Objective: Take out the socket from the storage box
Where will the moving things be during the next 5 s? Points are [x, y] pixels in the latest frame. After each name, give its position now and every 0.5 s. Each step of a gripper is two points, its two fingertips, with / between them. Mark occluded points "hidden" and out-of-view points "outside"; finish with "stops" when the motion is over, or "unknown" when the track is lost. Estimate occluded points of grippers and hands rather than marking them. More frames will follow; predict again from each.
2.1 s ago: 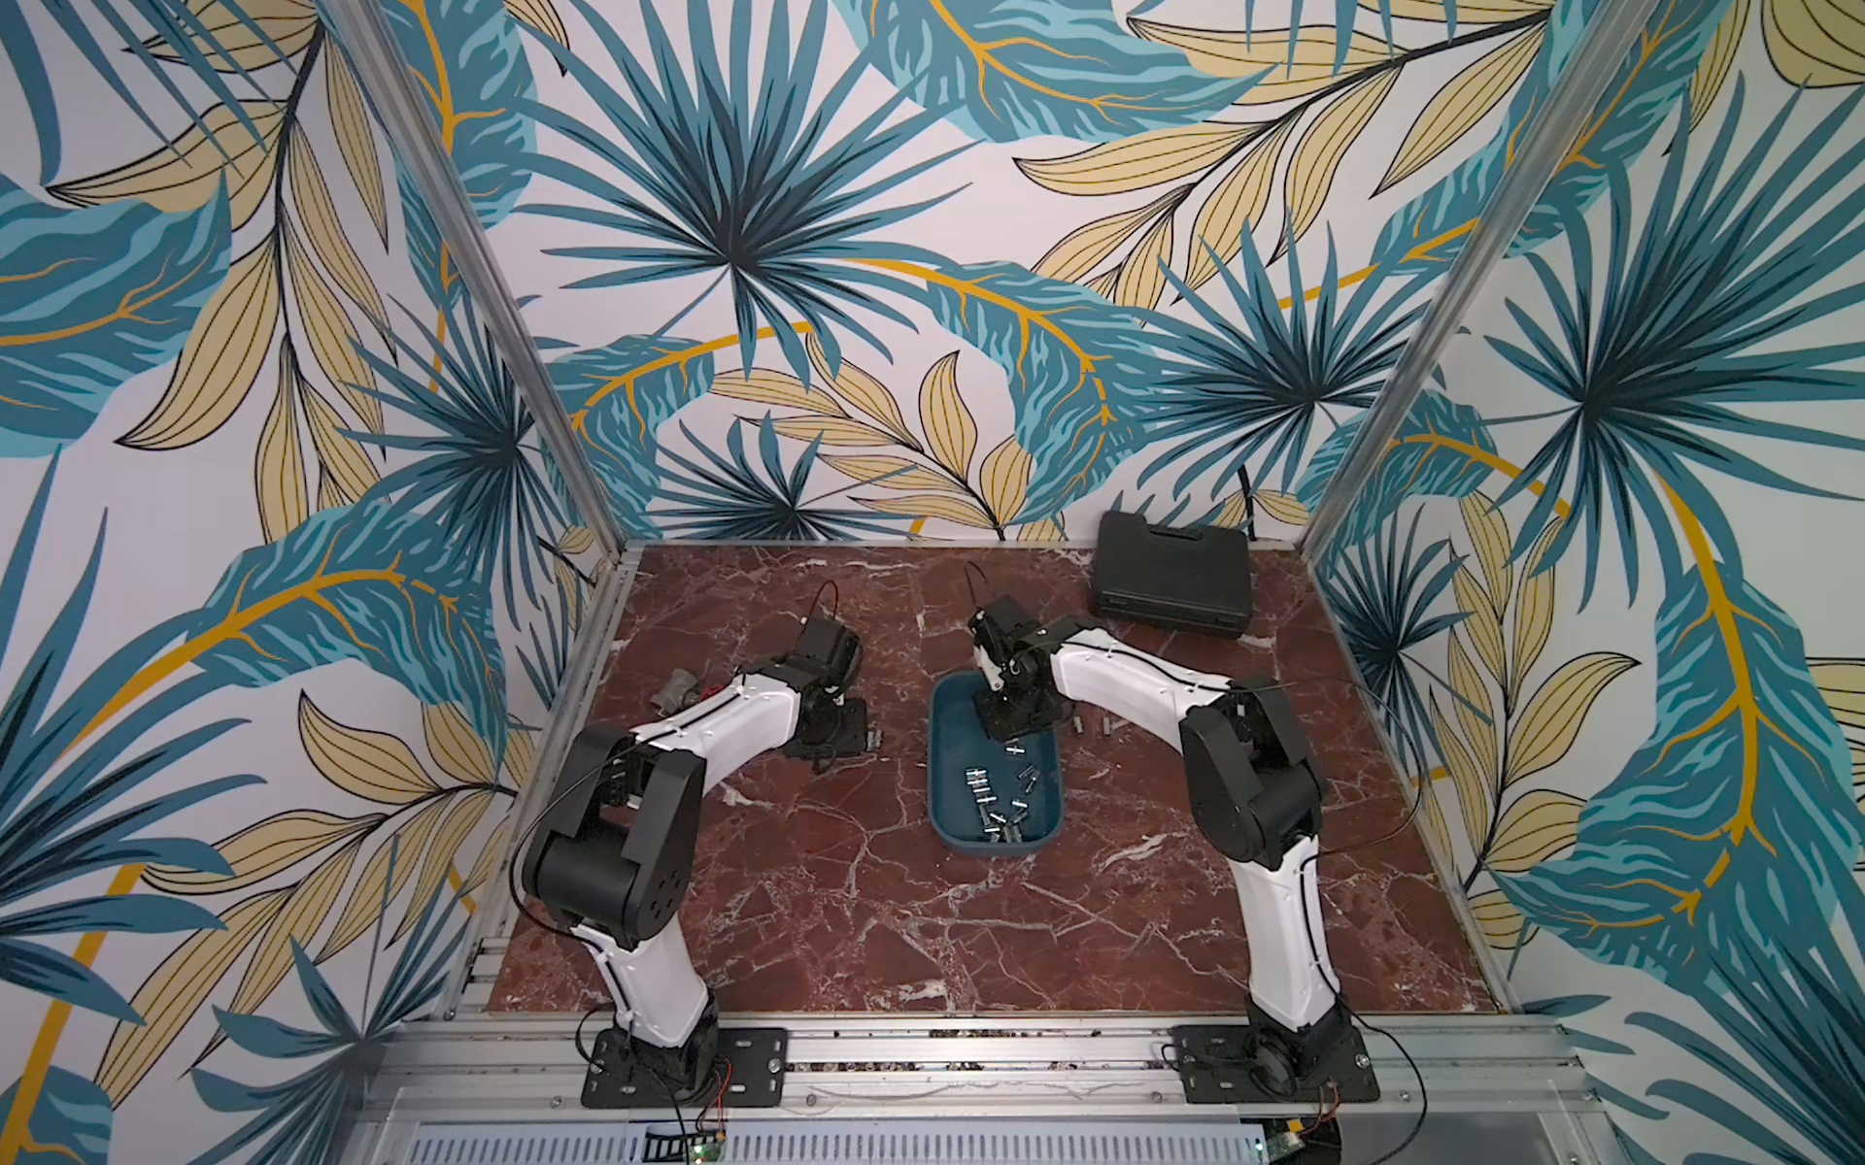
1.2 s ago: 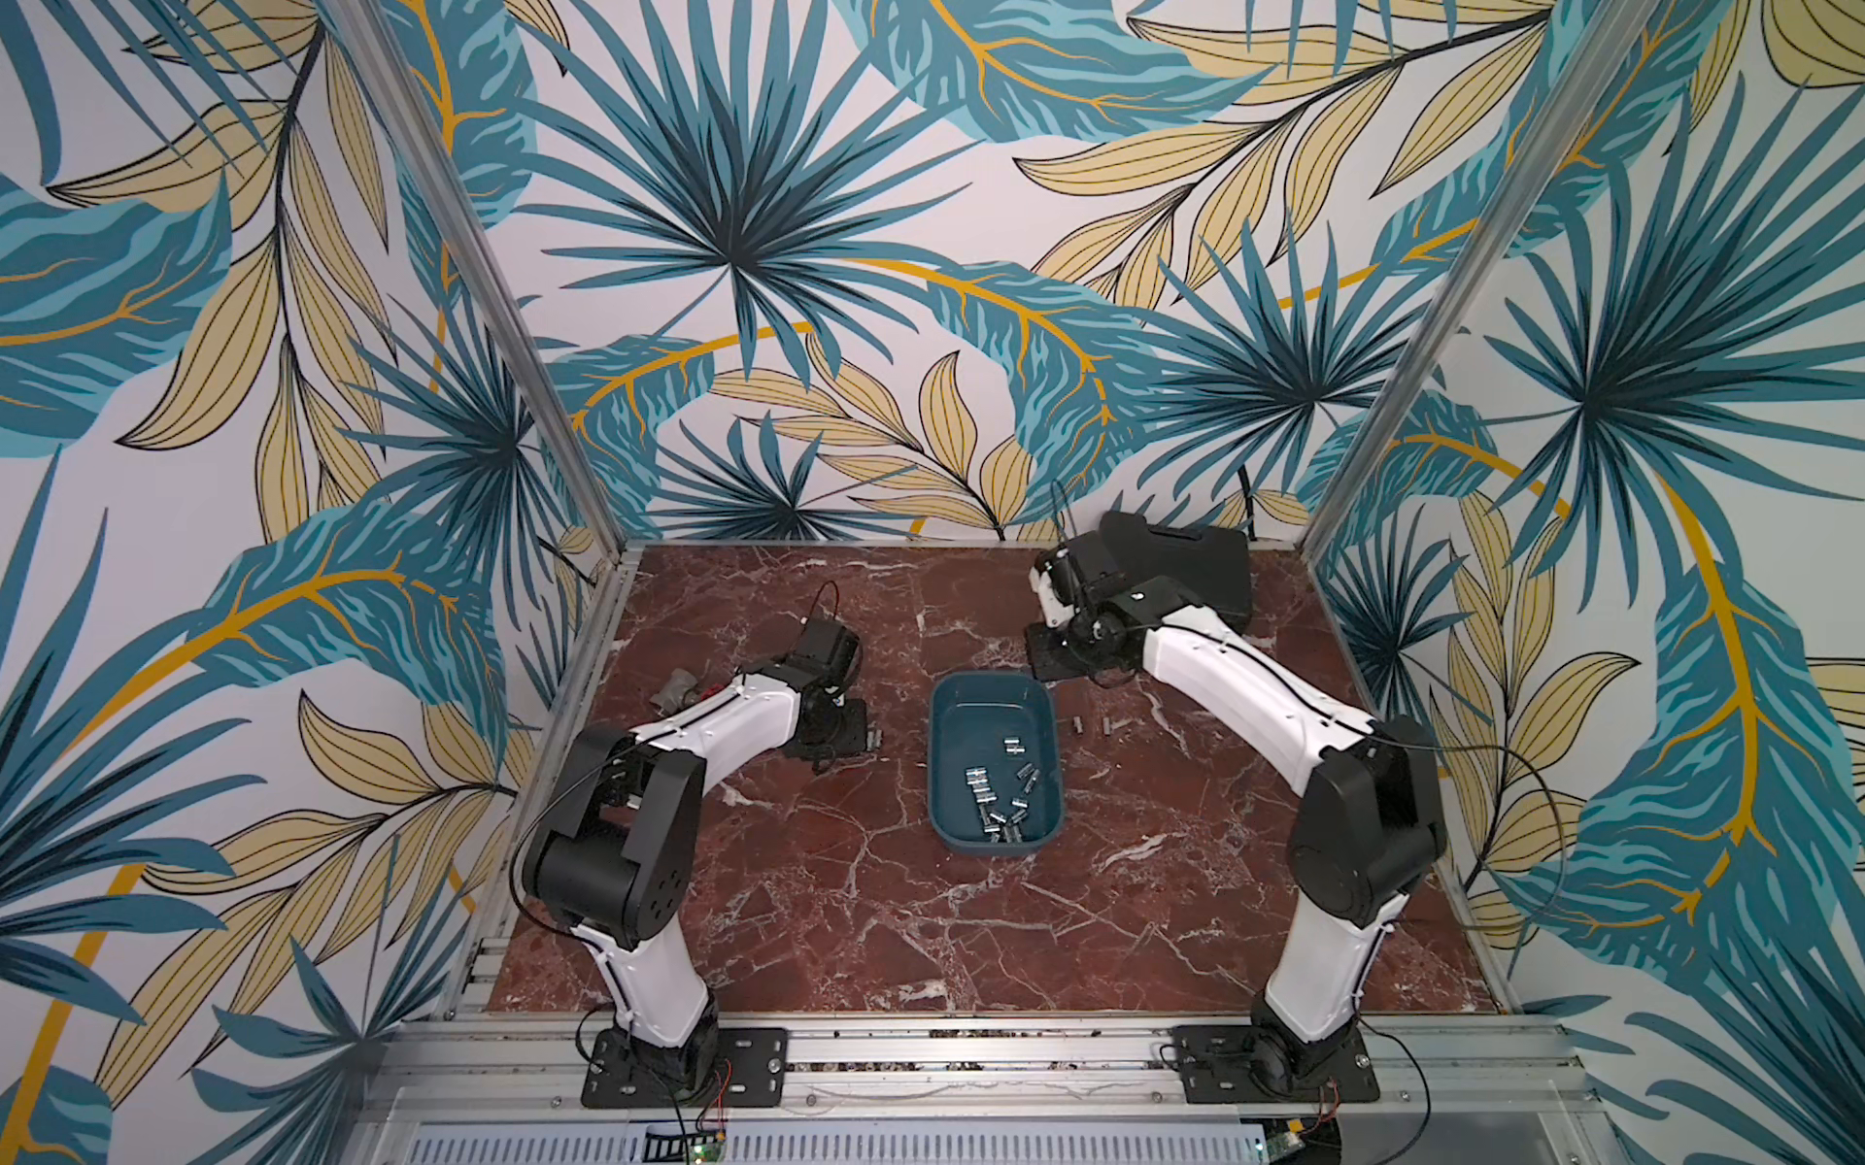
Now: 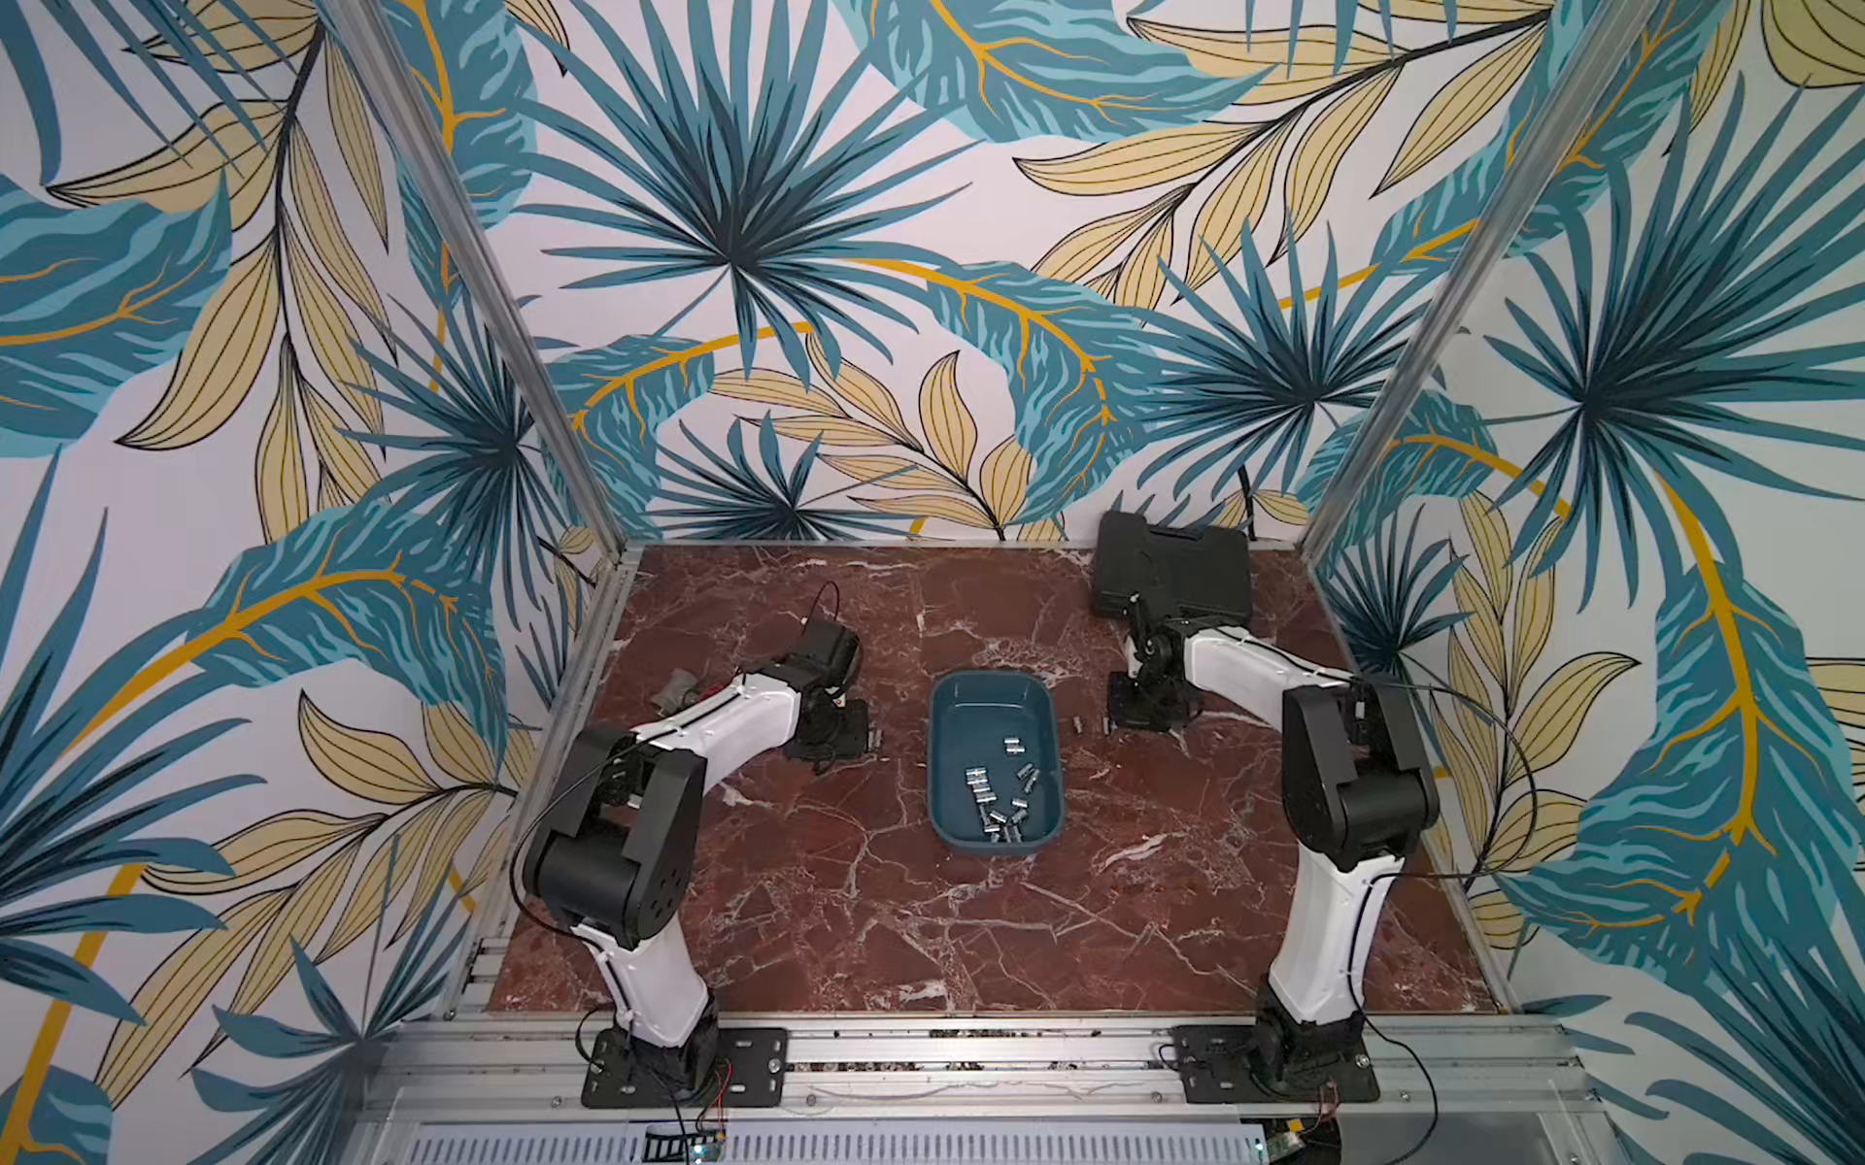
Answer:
left gripper: [833, 751]/[848, 751] [833, 751]/[848, 751] [844, 742]/[859, 742] [902, 728]/[916, 729] [970, 730]/[985, 733] [985, 734]/[1000, 739] [1000, 739]/[1014, 744] [1004, 740]/[1016, 744] [982, 721]/[991, 724] [905, 706]/[914, 708] [842, 730]/[851, 730]
right gripper: [1122, 722]/[1131, 722] [1122, 722]/[1134, 722] [1130, 715]/[1145, 715] [1146, 701]/[1160, 701] [1151, 698]/[1166, 698] [1151, 704]/[1166, 704] stops

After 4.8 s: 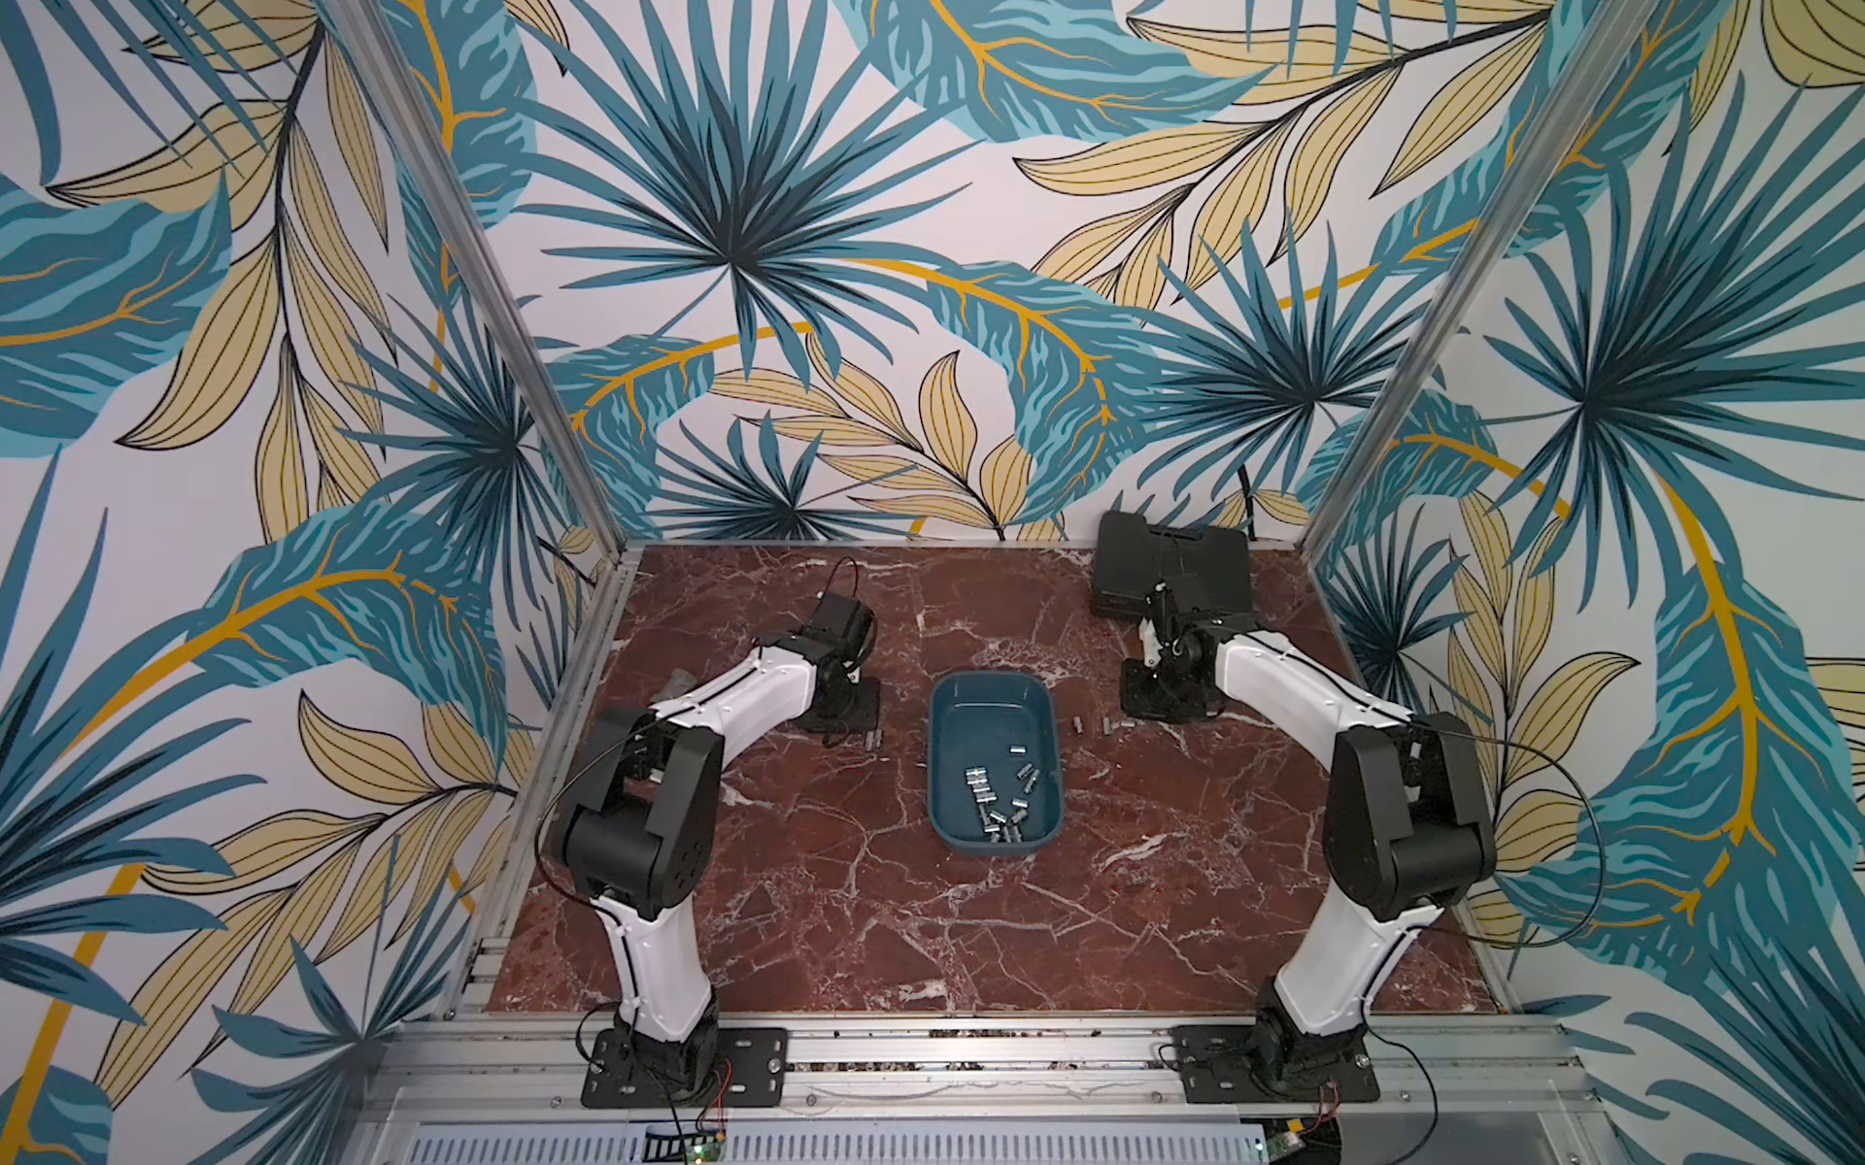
left gripper: [842, 725]/[851, 725] [842, 737]/[851, 737] [839, 740]/[854, 740] [839, 740]/[854, 740] [819, 714]/[833, 714] [790, 731]/[804, 731] stops
right gripper: [1148, 714]/[1163, 714] [1148, 714]/[1163, 714] [1148, 714]/[1163, 714] [1142, 711]/[1157, 711] [1049, 714]/[1064, 708] [982, 769]/[997, 760] stops

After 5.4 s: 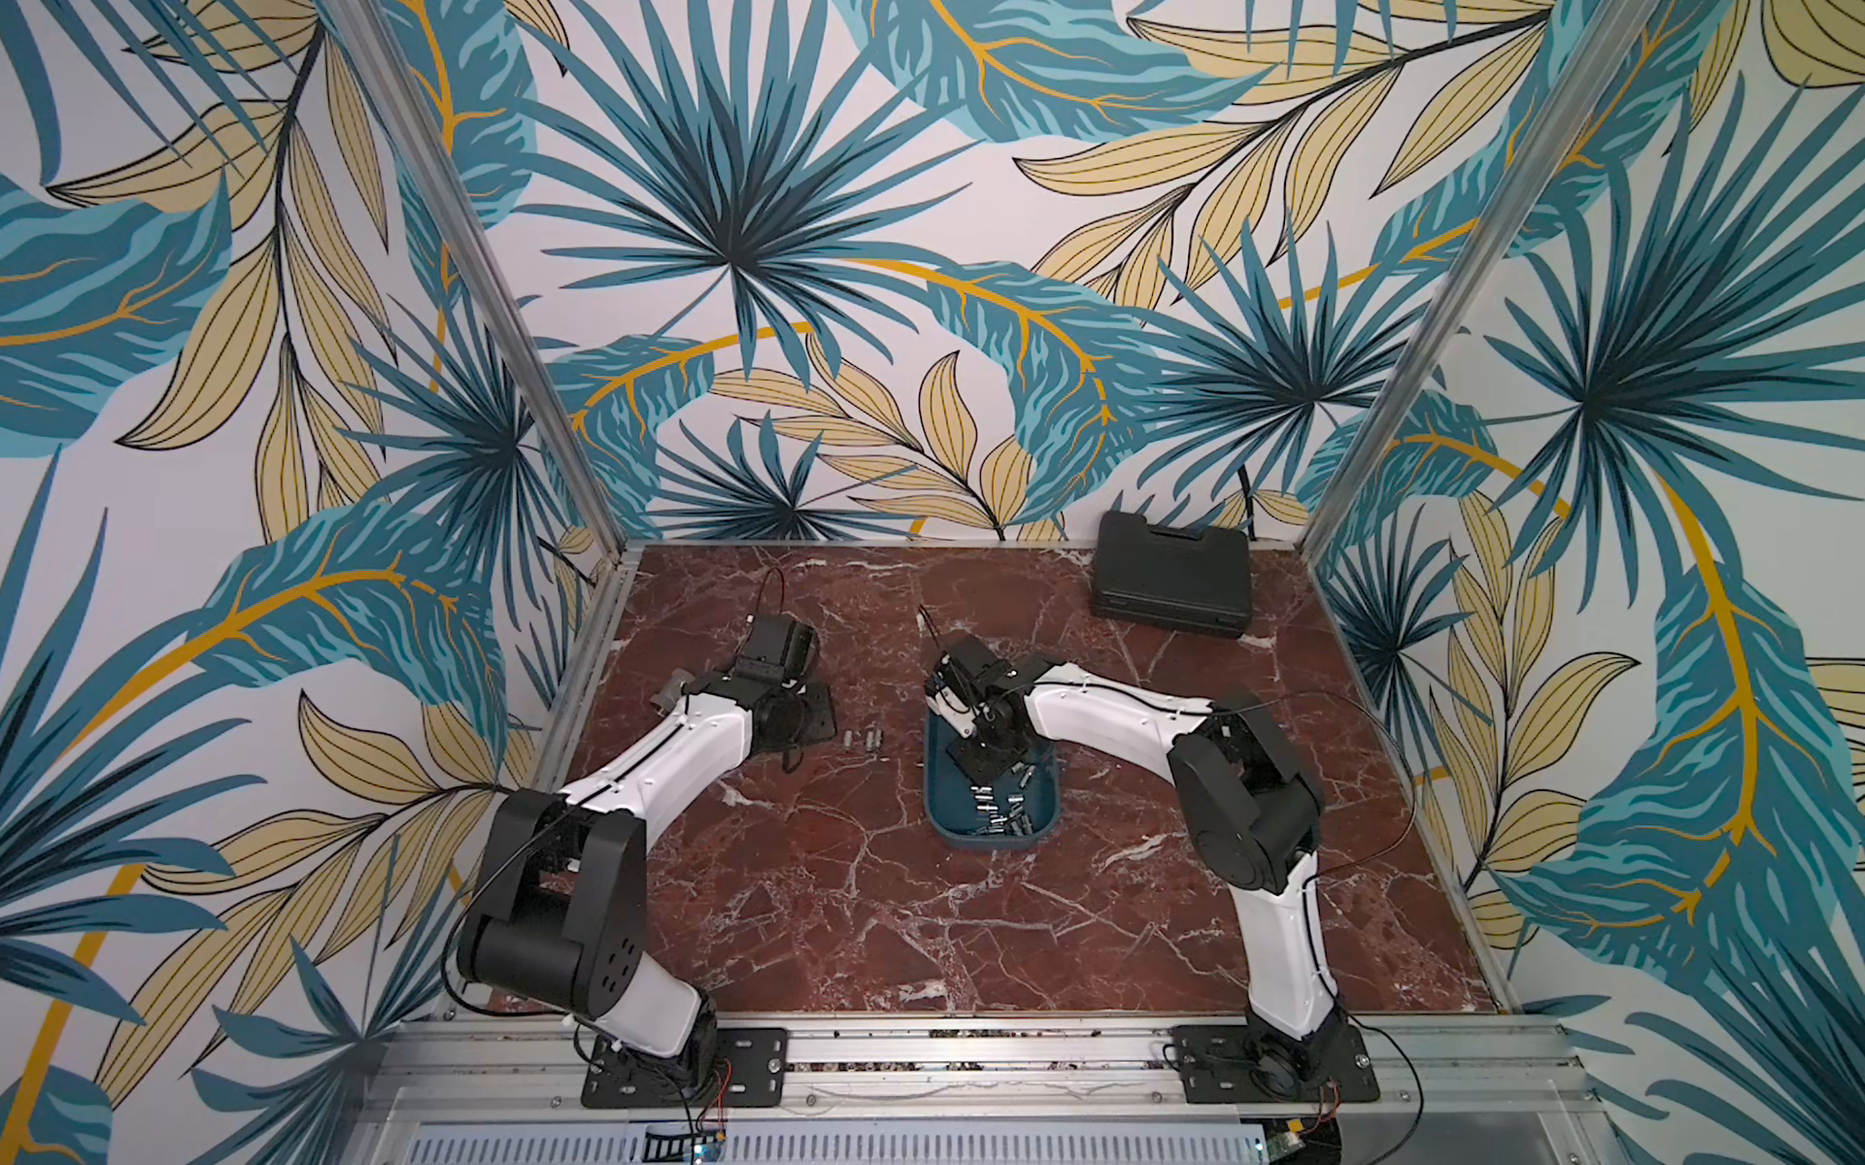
left gripper: [796, 734]/[810, 734] [796, 734]/[810, 734] [796, 734]/[810, 734] [796, 734]/[810, 734] [796, 734]/[810, 734] [802, 738]/[816, 738] [808, 741]/[822, 741] [820, 733]/[835, 733] [838, 717]/[852, 717] [890, 713]/[905, 713] [957, 737]/[971, 741]
right gripper: [976, 775]/[985, 769] [974, 767]/[982, 762] [971, 759]/[980, 756] [1021, 724]/[1030, 721] [1084, 682]/[1093, 679] [1101, 707]/[1110, 705] [1118, 732]/[1127, 732] [1130, 739]/[1141, 739] [1140, 732]/[1153, 732] [1148, 721]/[1162, 721] [1146, 715]/[1161, 715]

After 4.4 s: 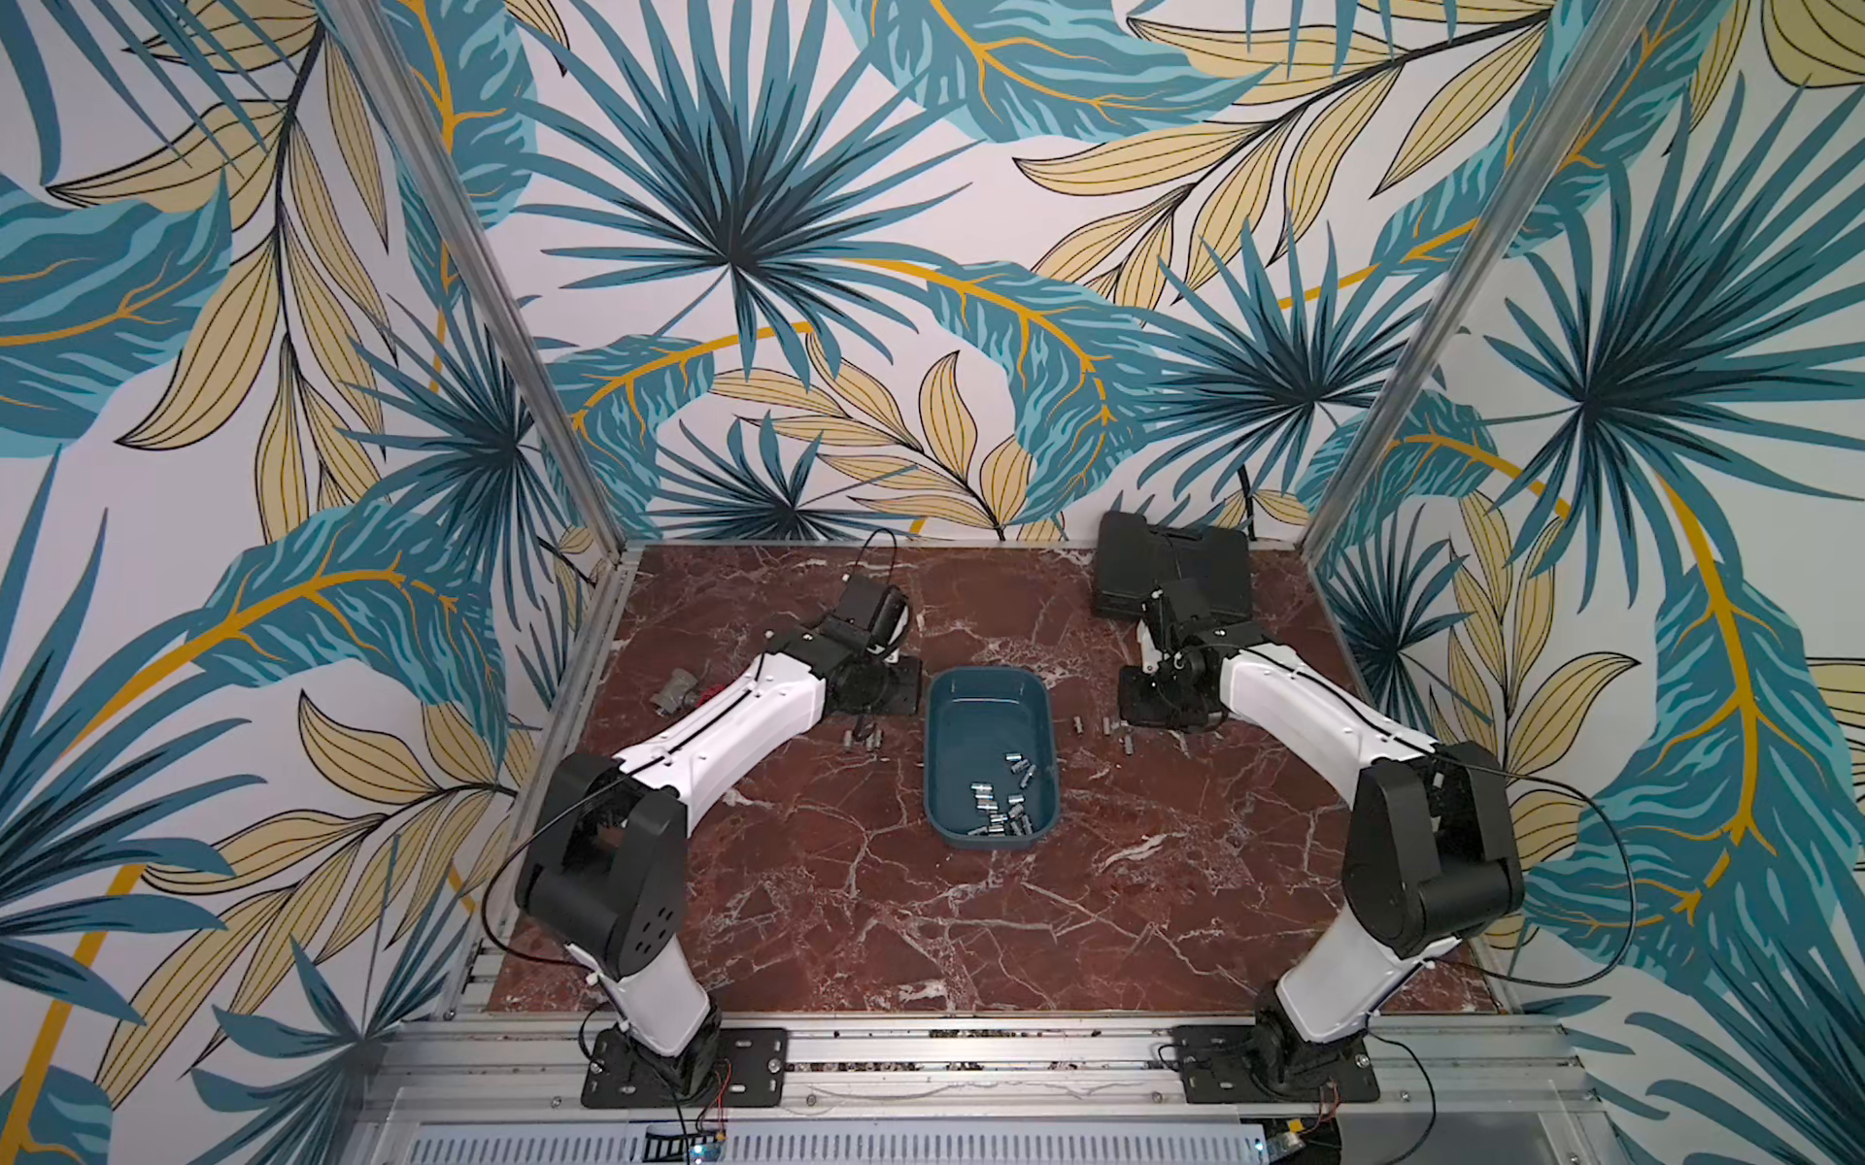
left gripper: [877, 708]/[892, 708] [944, 732]/[958, 735] [998, 751]/[1012, 757] [1001, 753]/[1014, 759] [1002, 754]/[1012, 760] [942, 737]/[951, 740] [860, 720]/[869, 720] [849, 755]/[858, 755] [845, 769]/[854, 769] stops
right gripper: [1148, 722]/[1163, 722] [1147, 716]/[1161, 716] [1144, 712]/[1159, 712] [1142, 714]/[1157, 714] [1142, 714]/[1157, 714] [1142, 710]/[1157, 710] [1142, 704]/[1157, 704] [1140, 703]/[1155, 703] [1139, 702]/[1154, 702] [1116, 696]/[1131, 696] [1090, 706]/[1105, 703]

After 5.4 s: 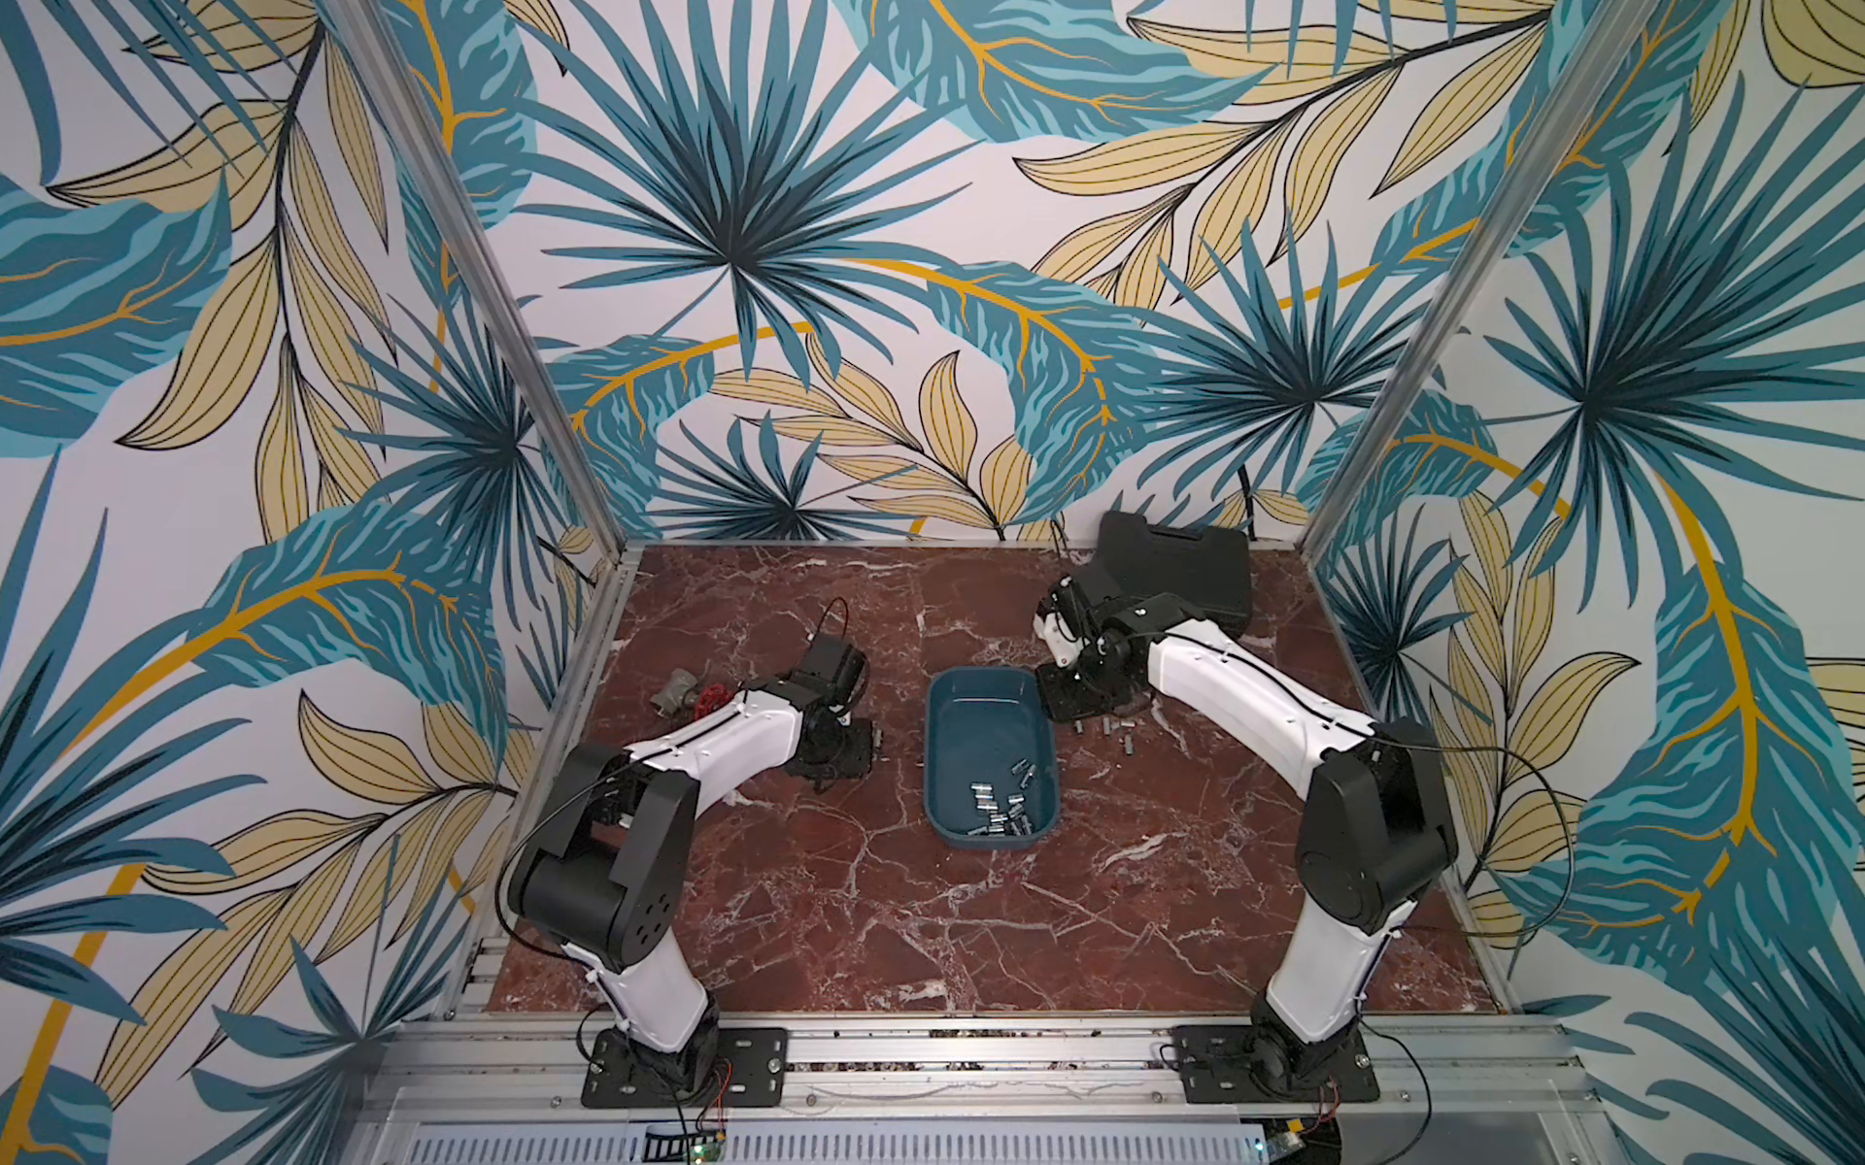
left gripper: [836, 766]/[851, 766] [836, 769]/[851, 769] [836, 766]/[851, 766] [833, 763]/[848, 763] [830, 763]/[845, 763] [829, 761]/[844, 761] [825, 754]/[839, 754] [825, 754]/[839, 754] [825, 754]/[839, 754] [827, 754]/[842, 754] [867, 743]/[881, 745]
right gripper: [1069, 714]/[1084, 708] [1017, 757]/[1032, 749] [1017, 769]/[1032, 763] [1014, 772]/[1029, 766] [1014, 772]/[1026, 766] [1026, 758]/[1034, 753] [1069, 709]/[1078, 707] [1101, 732]/[1110, 729] [1101, 742]/[1110, 739] [1099, 743]/[1113, 740] [1111, 727]/[1126, 724]

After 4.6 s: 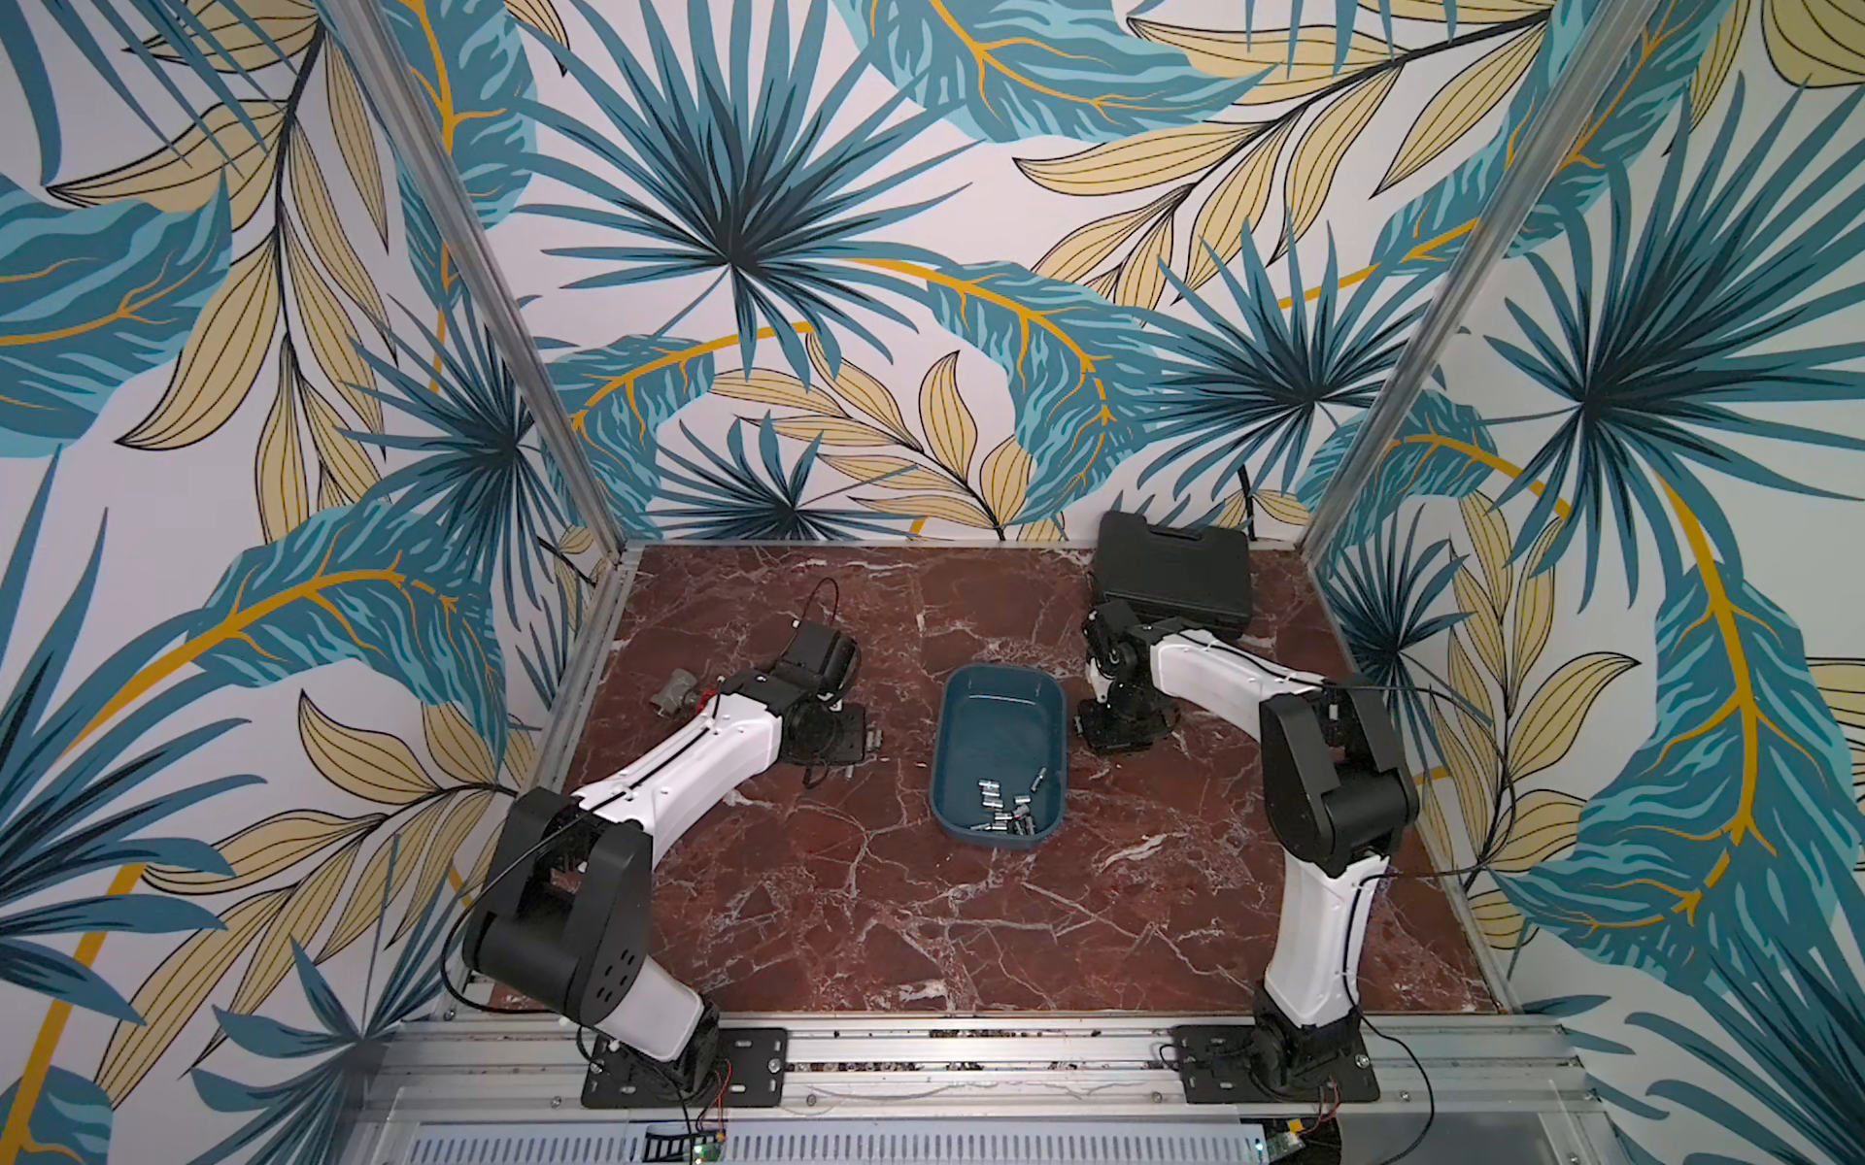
left gripper: [828, 754]/[842, 754] [876, 740]/[891, 742] [947, 740]/[961, 746] [985, 772]/[999, 780] [979, 783]/[994, 792] [979, 777]/[994, 785] [979, 770]/[994, 779] [979, 763]/[994, 772] [983, 764]/[995, 772] [987, 766]/[996, 772] [979, 747]/[987, 751]
right gripper: [1099, 743]/[1113, 740] [1114, 723]/[1129, 721] [1125, 711]/[1139, 708] [1128, 716]/[1142, 716] [1128, 722]/[1142, 722] stops

